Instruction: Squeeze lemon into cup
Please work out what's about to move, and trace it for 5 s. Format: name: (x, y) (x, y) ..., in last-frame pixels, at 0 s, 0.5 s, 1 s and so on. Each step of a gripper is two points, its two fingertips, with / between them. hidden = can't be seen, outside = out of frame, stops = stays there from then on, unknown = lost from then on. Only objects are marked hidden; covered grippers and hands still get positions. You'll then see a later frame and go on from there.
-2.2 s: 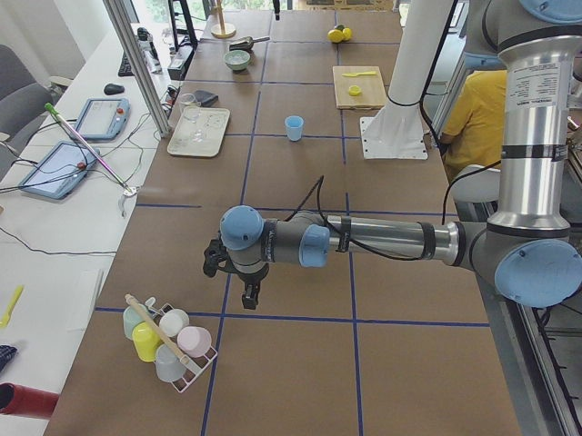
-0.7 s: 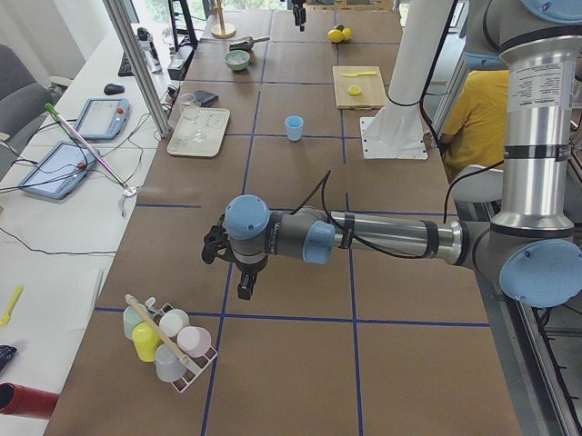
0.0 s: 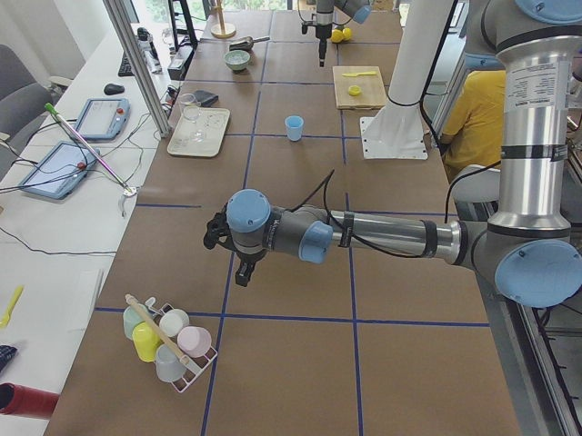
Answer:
robot's left gripper: (246, 279)/(258, 250) (247, 273)/(260, 244) (245, 270)/(259, 241) (245, 268)/(259, 240) (245, 268)/(258, 240) (245, 267)/(258, 239) (246, 267)/(260, 238) (249, 266)/(262, 238) stops
robot's right gripper: (320, 67)/(321, 61) (343, 87)/(344, 79) (353, 92)/(353, 83) (354, 94)/(354, 84) (354, 95)/(354, 85) (355, 95)/(354, 86) (355, 96)/(355, 87) (352, 97)/(352, 87) (350, 96)/(351, 89) (349, 93)/(349, 90) (346, 85)/(346, 82)

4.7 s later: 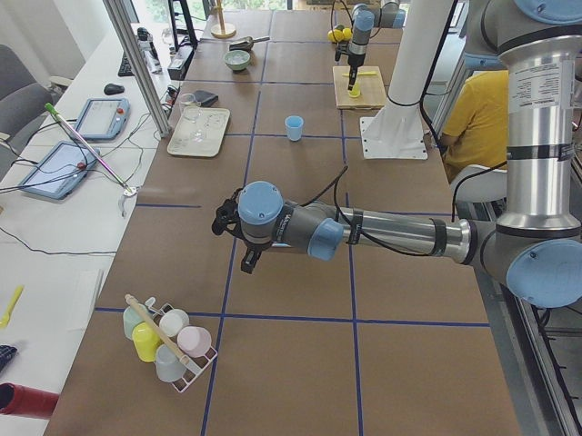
yellow lemon slice: (353, 87) (344, 83) (335, 81) (319, 95) (302, 108) hidden hidden hidden hidden hidden hidden
robot's left gripper: (251, 265)/(265, 237) (252, 263)/(266, 235) (252, 264)/(265, 236) (252, 265)/(266, 236) (252, 263)/(265, 235) (252, 263)/(265, 234) (251, 249)/(262, 222) (256, 250)/(260, 226) (254, 249)/(256, 230) (255, 250)/(259, 235) (256, 252)/(259, 239)
robot's right gripper: (349, 91)/(349, 88) (342, 83)/(343, 80) (326, 88)/(327, 86) (300, 104)/(303, 101) (286, 115)/(290, 113) (289, 121)/(293, 117) (288, 118)/(295, 112) (281, 87)/(289, 82) (280, 75)/(286, 69) stops

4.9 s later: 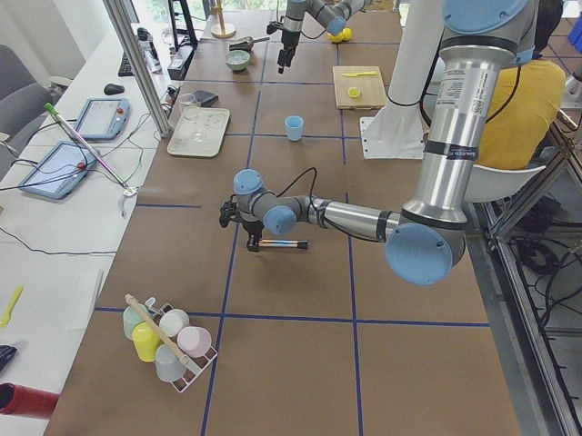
metal muddler with black tip: (278, 243) (278, 243) (278, 242) (280, 210) (283, 151) (287, 95) (287, 85) (284, 92) (287, 97) (288, 103) (289, 108)
robot's left gripper: (256, 252)/(259, 239) (257, 251)/(260, 239) (260, 249)/(262, 240) (258, 223)/(260, 217) (266, 147)/(270, 142) (273, 85)/(278, 81) (278, 73)/(283, 70) (274, 80)/(279, 77) (278, 86)/(283, 83) (279, 94)/(283, 91) (280, 99)/(284, 96)
robot's right gripper: (280, 75)/(287, 69) (280, 75)/(287, 69) (280, 75)/(287, 69) (280, 74)/(287, 68) (280, 66)/(287, 61) (275, 53)/(281, 47) (270, 44)/(276, 38) stops

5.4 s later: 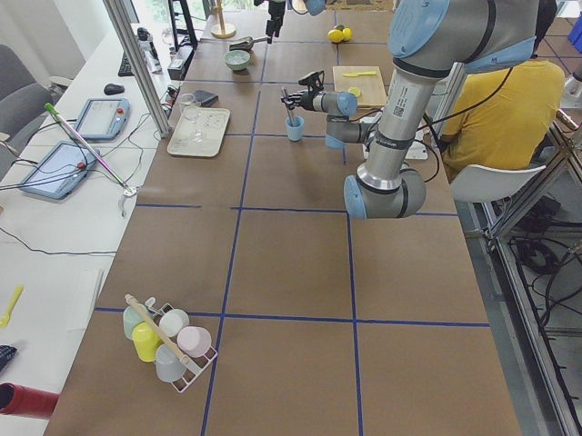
metal muddler with black tip: (290, 112) (289, 97) (288, 83) (284, 109) (280, 145) (276, 181) (276, 215) (277, 237) (277, 244) stops
robot's left gripper: (282, 100)/(286, 97) (283, 84)/(288, 82) (280, 68)/(285, 65) (267, 80)/(272, 77) (254, 117)/(258, 113) (255, 175)/(259, 169) (259, 223)/(261, 217) (259, 243)/(261, 237) (259, 250)/(261, 244) (259, 252)/(261, 246) (256, 251)/(259, 236)

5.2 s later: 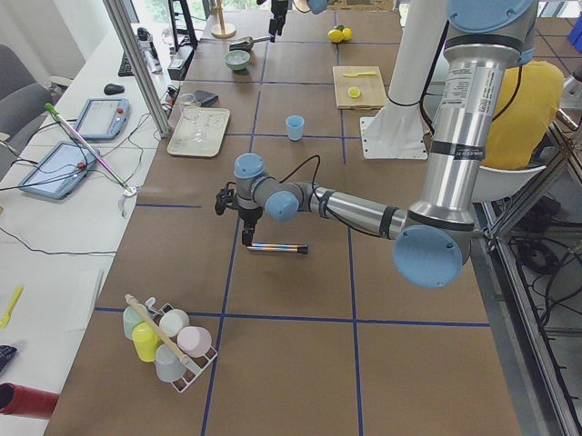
robot's left gripper: (248, 245)/(253, 226) (235, 251)/(244, 226) (224, 286)/(237, 258) (235, 297)/(245, 267) (244, 304)/(255, 274) (244, 300)/(255, 271) (248, 304)/(258, 274) (252, 313)/(260, 282) stops
robot's right gripper: (272, 44)/(278, 37) (270, 33)/(274, 26) (271, 20)/(273, 13) (273, 15)/(273, 8) stops

